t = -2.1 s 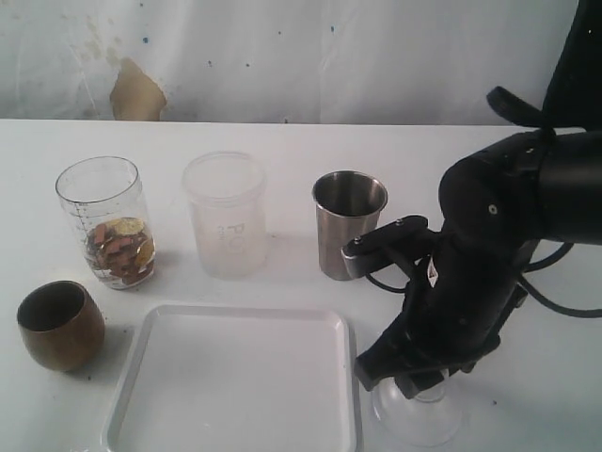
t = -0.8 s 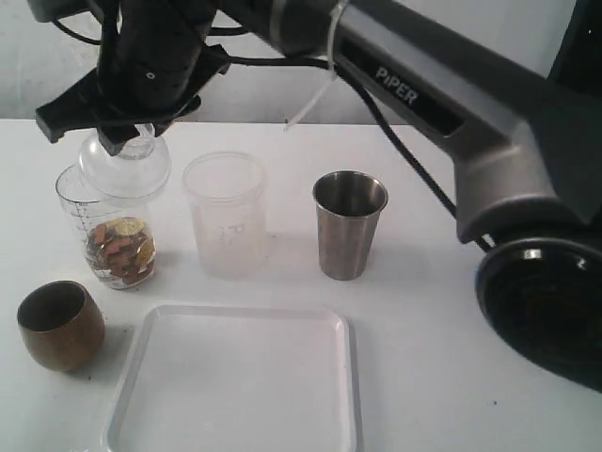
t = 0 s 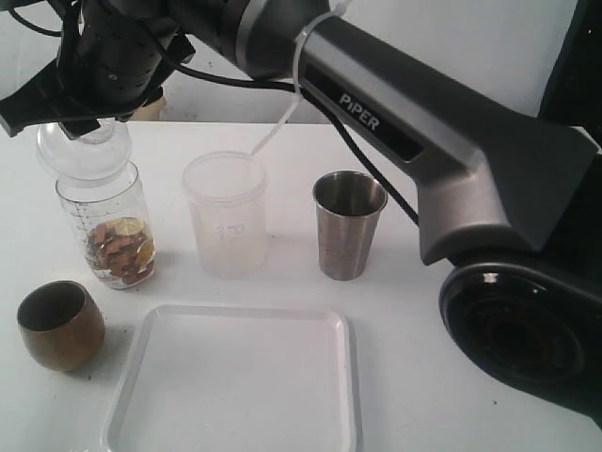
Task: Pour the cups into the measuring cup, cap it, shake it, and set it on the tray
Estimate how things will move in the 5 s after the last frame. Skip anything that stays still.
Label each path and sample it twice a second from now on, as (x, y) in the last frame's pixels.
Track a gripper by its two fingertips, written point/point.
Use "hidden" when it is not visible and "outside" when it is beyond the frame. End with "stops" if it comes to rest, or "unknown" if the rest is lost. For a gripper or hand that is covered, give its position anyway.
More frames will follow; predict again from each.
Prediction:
clear domed shaker lid: (85, 151) (87, 163) (90, 155) (94, 151) (89, 149) (121, 202) (197, 312) (229, 364) (227, 360) stops
robot's right gripper: (71, 133)/(113, 115) (80, 160)/(118, 140) (80, 147)/(119, 128) (91, 138)/(130, 117) (85, 141)/(125, 120) (93, 153)/(136, 131) (194, 328)/(226, 297) (215, 357)/(243, 326) (167, 319)/(226, 264) (307, 232)/(308, 232) (400, 286)/(400, 285)

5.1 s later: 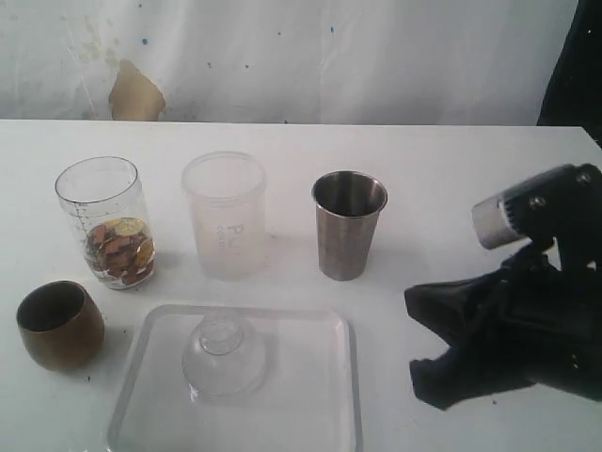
clear domed shaker lid: (225, 357) (225, 357) (225, 357) (227, 362) (178, 299) (115, 218) (86, 163) (98, 150) (88, 160) (95, 169) (99, 169)
robot's left gripper: outside (171, 317)/(171, 317) (212, 299)/(250, 358) (212, 315)/(245, 365) (202, 281)/(225, 313) (79, 105)/(116, 131) (69, 137)/(106, 150) (73, 113)/(112, 124) (62, 123)/(101, 135) (69, 135)/(108, 146) (72, 143)/(109, 146)
robot's right gripper: (409, 300)/(410, 300) (442, 362)/(442, 362) (450, 394)/(451, 394) stops

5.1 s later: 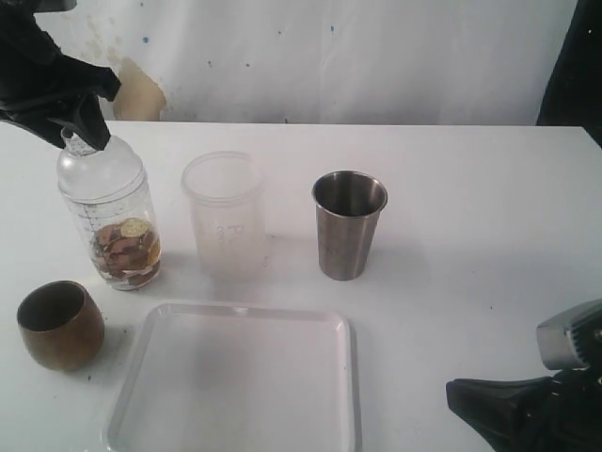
clear domed shaker lid: (100, 169) (103, 172) (104, 173) (104, 171) (104, 169) (104, 169) (109, 165) (117, 159) (121, 149) (120, 145) (108, 143)
clear measuring cup with coins and brown pieces: (114, 226) (115, 226) (115, 226) (115, 225) (116, 225) (116, 225) (120, 221) (127, 214) (131, 204) (131, 200) (121, 199)
robot's left gripper: (73, 146)/(109, 149) (78, 147)/(115, 157) (82, 158)/(119, 167) (61, 151)/(127, 167) (41, 135)/(113, 152) (29, 196)/(102, 199) (85, 221)/(147, 233) (93, 221)/(154, 233) (96, 189)/(157, 198) (95, 182)/(169, 190) (105, 179)/(176, 184)

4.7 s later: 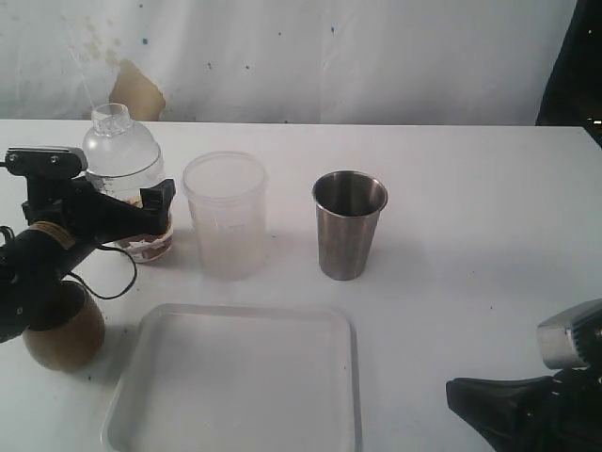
clear domed shaker lid: (120, 145) (98, 142) (75, 133) (50, 115) (26, 97) (26, 66) (28, 69) (87, 96) (138, 114) (168, 122) (176, 123)
clear measuring cup with coins and brown pieces: (131, 200) (113, 198) (92, 196) (68, 192) (44, 188) (41, 173) (26, 169) (36, 171) (55, 144) (71, 125) (81, 109)
robot's left gripper: (101, 182)/(174, 188) (101, 178)/(163, 179) (46, 162)/(119, 168) outside/(76, 137) outside/(70, 123) outside/(82, 131) (2, 118)/(82, 144) (41, 113)/(97, 168) (80, 101)/(109, 173) (99, 84)/(109, 159) (132, 66)/(116, 139)

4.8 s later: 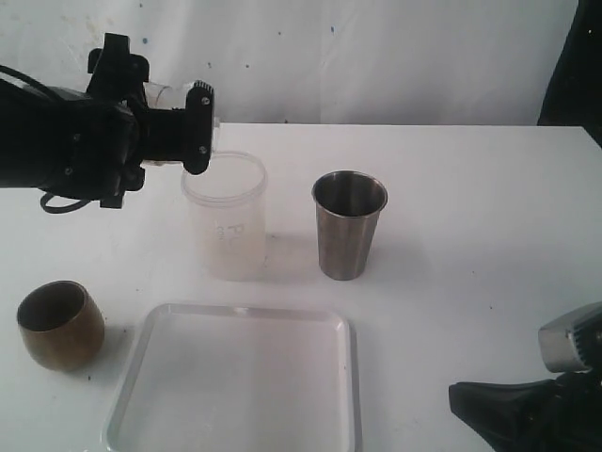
clear domed shaker lid: (178, 124) (174, 121) (171, 120) (175, 114) (181, 93) (175, 96) (191, 105) (189, 105) (188, 105) (194, 87) (145, 60)
clear measuring cup with coins and brown pieces: (83, 122) (78, 89) (76, 68) (81, 57) (87, 35) (87, 32) (113, 34) (113, 33) (113, 33) (99, 38) (82, 94)
robot's left gripper: (127, 76)/(124, 150) (135, 54)/(109, 124) (137, 55)/(101, 121) (141, 57)/(101, 119) (151, 24)/(108, 88) (148, 24)/(100, 84) (172, 29)/(117, 84) (171, 29)/(115, 83) (171, 29)/(114, 82) (165, 24)/(118, 86) (93, 50)/(137, 122)

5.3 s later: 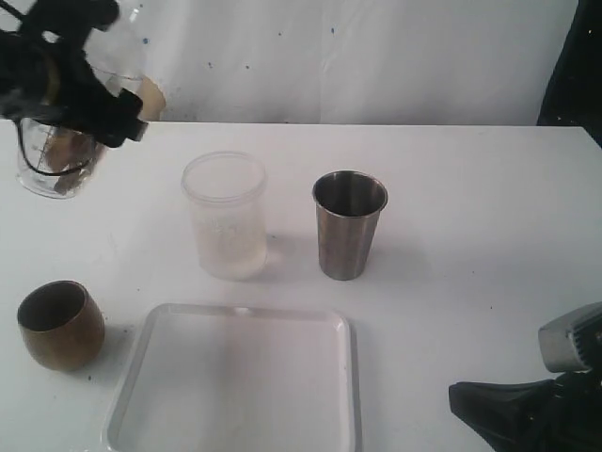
clear domed shaker lid: (111, 45) (58, 54) (114, 137) (170, 220) (207, 279) (203, 283) (199, 274) (202, 271) (205, 268) stops
clear measuring cup with coins and brown pieces: (73, 130) (75, 151) (126, 222) (176, 293) (209, 344) (207, 347) (203, 338) (206, 334) (209, 330) stops
robot's left gripper: (56, 75)/(129, 114) (46, 96)/(111, 102) (138, 177)/(181, 239) (213, 279)/(246, 347) (223, 281)/(257, 354) (209, 316)/(245, 385) (178, 308)/(219, 365) (150, 354)/(164, 367) (44, 240)/(44, 240) outside outside

